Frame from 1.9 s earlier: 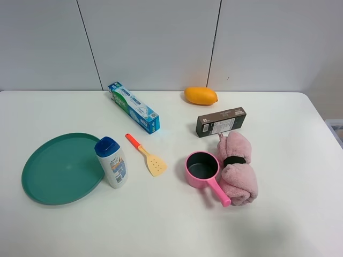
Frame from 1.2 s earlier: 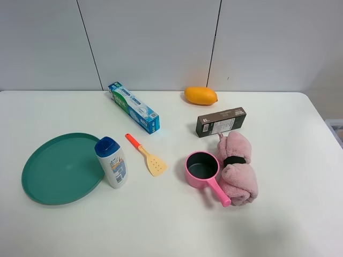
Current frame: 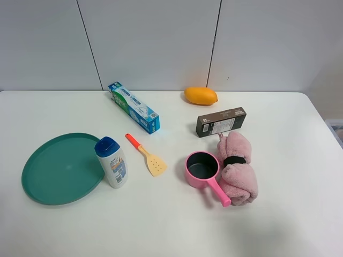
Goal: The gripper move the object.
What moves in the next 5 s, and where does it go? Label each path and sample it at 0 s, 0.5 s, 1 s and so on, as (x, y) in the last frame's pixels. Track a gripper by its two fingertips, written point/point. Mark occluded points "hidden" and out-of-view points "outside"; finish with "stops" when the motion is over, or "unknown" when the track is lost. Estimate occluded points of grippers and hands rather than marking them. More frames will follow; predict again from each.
black robot gripper: outside (10, 138)/(0, 99) (17, 132)/(0, 93) (43, 137)/(8, 99) (68, 147)/(28, 108) (89, 162)/(54, 120) (101, 184)/(68, 145) (106, 187)/(72, 155) (121, 178)/(87, 149) (130, 170)/(98, 144) (132, 165)/(98, 141)

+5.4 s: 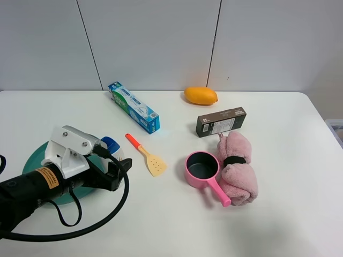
white shampoo bottle with blue cap: (111, 162) (111, 162) (111, 162) (111, 162) (111, 162) (111, 162) (111, 162) (112, 162) (114, 163) (115, 162) (115, 155)
black robot gripper: (132, 162)/(98, 140) (132, 162)/(98, 140) (132, 160)/(99, 138) (133, 160)/(100, 138) (133, 161)/(99, 139) (132, 162)/(99, 140) (132, 162)/(99, 140) (131, 162)/(100, 142) (124, 159)/(105, 148) (120, 156)/(107, 149) (119, 148)/(105, 142)

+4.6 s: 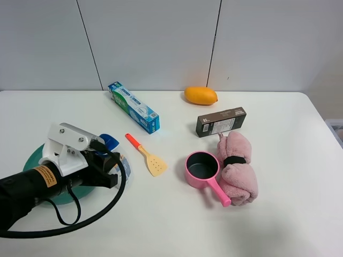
white shampoo bottle with blue cap: (115, 162) (116, 151) (131, 116) (143, 87) (155, 71) (159, 74) (160, 81) (165, 82) (168, 85) (169, 92) (170, 93)
black robot gripper: (120, 155)/(107, 148) (119, 145)/(105, 138) (138, 108)/(123, 104) (154, 90)/(138, 83) (170, 75)/(154, 69) (175, 78)/(158, 72) (176, 85)/(159, 79) (180, 86)/(164, 80) (183, 88)/(167, 83) (184, 93)/(168, 89) (185, 93)/(168, 89)

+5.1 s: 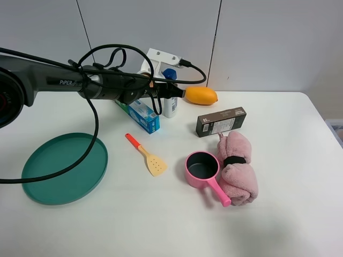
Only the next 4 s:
black robot gripper: (185, 93)/(168, 89) (186, 89)/(163, 81) (186, 82)/(163, 74) (136, 40)/(131, 22) outside outside outside outside outside

